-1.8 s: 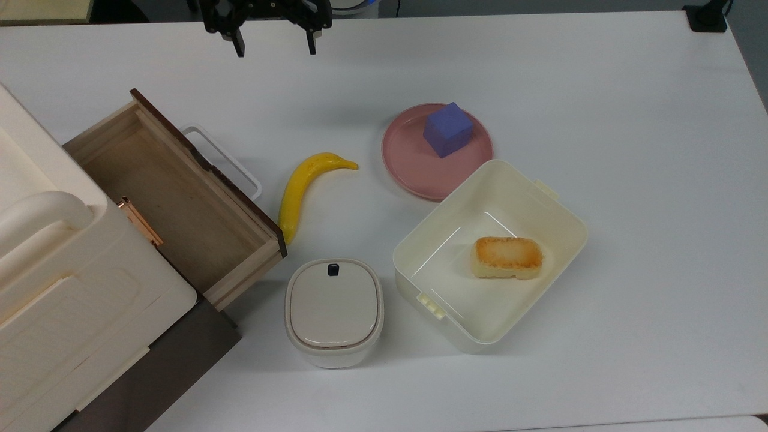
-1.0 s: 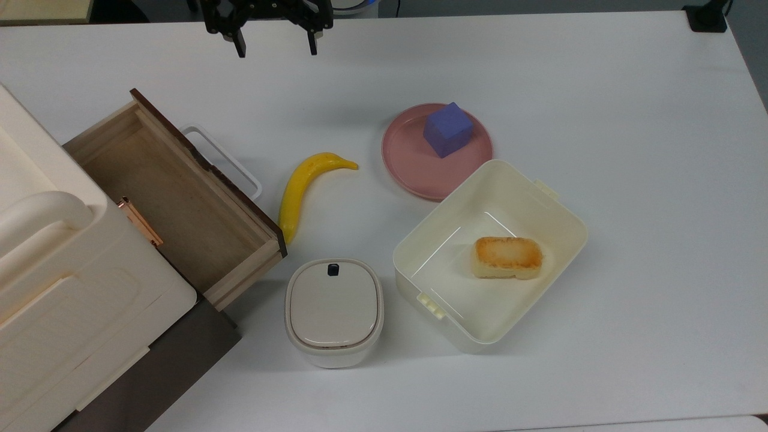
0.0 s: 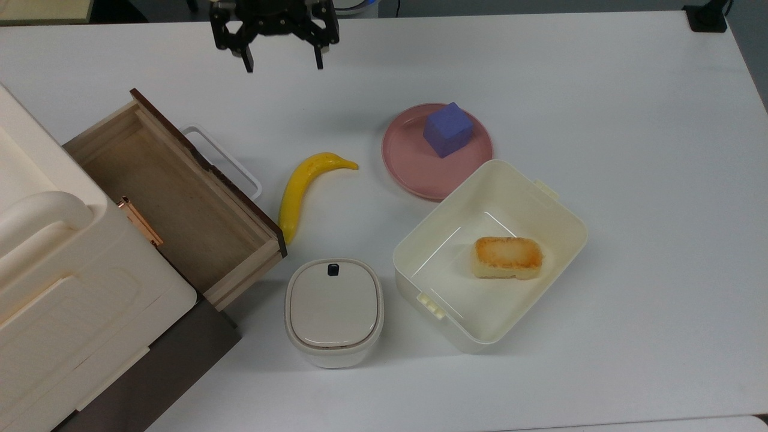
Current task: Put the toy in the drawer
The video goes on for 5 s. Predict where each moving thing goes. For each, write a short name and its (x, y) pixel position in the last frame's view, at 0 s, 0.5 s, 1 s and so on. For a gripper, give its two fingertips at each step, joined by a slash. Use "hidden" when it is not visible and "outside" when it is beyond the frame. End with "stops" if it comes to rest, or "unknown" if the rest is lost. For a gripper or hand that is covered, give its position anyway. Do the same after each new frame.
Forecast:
yellow banana: (305, 184) (305, 184) (305, 184) (305, 184) (305, 184) (305, 184) (305, 184) (305, 184) (305, 185) (296, 183) (272, 178)
gripper: (252, 69)/(316, 66) (262, 71)/(323, 69) (276, 102)/(335, 101) (250, 121)/(307, 125) (238, 145)/(294, 150) (231, 159)/(285, 165) (233, 179)/(284, 187) (235, 199)/(285, 206) (238, 209)/(286, 216) (234, 216)/(280, 223) (243, 225)/(259, 227)

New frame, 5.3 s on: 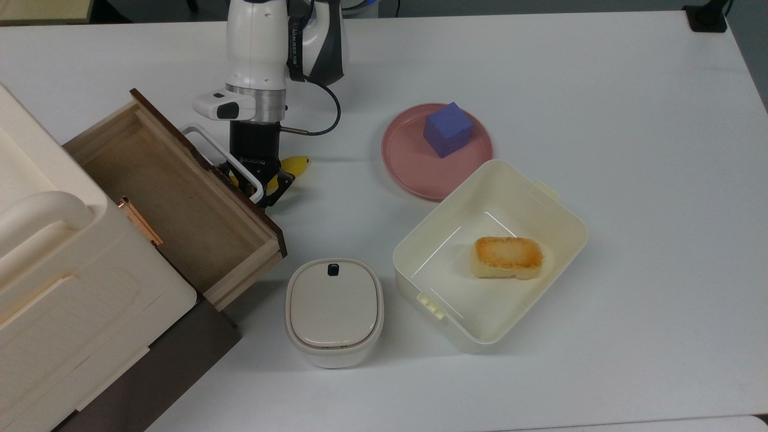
black and white panda toy: hidden hidden hidden hidden hidden hidden (263, 215) (277, 190) (283, 162) (289, 145) (275, 135)
gripper: (247, 226)/(256, 227) (232, 221)/(270, 226) (225, 222)/(265, 227) (219, 239)/(257, 244) (224, 250)/(258, 255) (234, 253)/(253, 256) (238, 219)/(258, 222) (265, 190)/(285, 192) (271, 162)/(290, 163) (277, 145)/(298, 146) (258, 119)/(281, 120)

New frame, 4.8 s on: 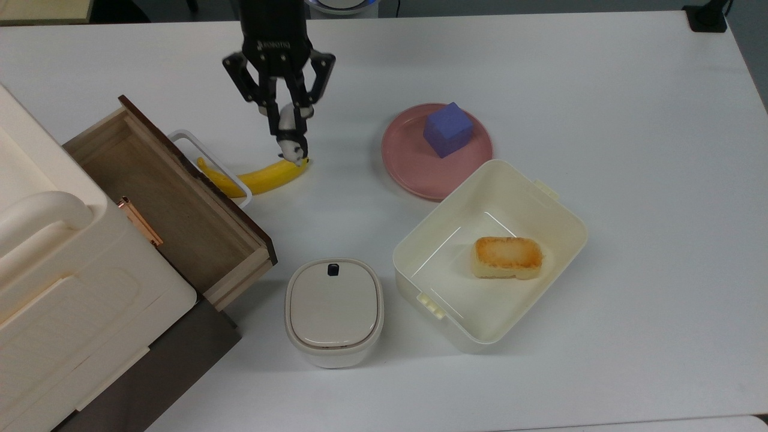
black and white panda toy: (292, 133) (253, 137) (199, 188) (191, 212) (162, 205) (143, 200) stops
gripper: (276, 131)/(298, 132) (240, 135)/(262, 137) (182, 187)/(202, 193) (178, 207)/(197, 213) (171, 207)/(212, 220) (194, 164)/(240, 176) (239, 101)/(301, 108) (252, 54)/(316, 58) (248, 54)/(312, 59) (242, 53)/(307, 58) (238, 53)/(303, 58)

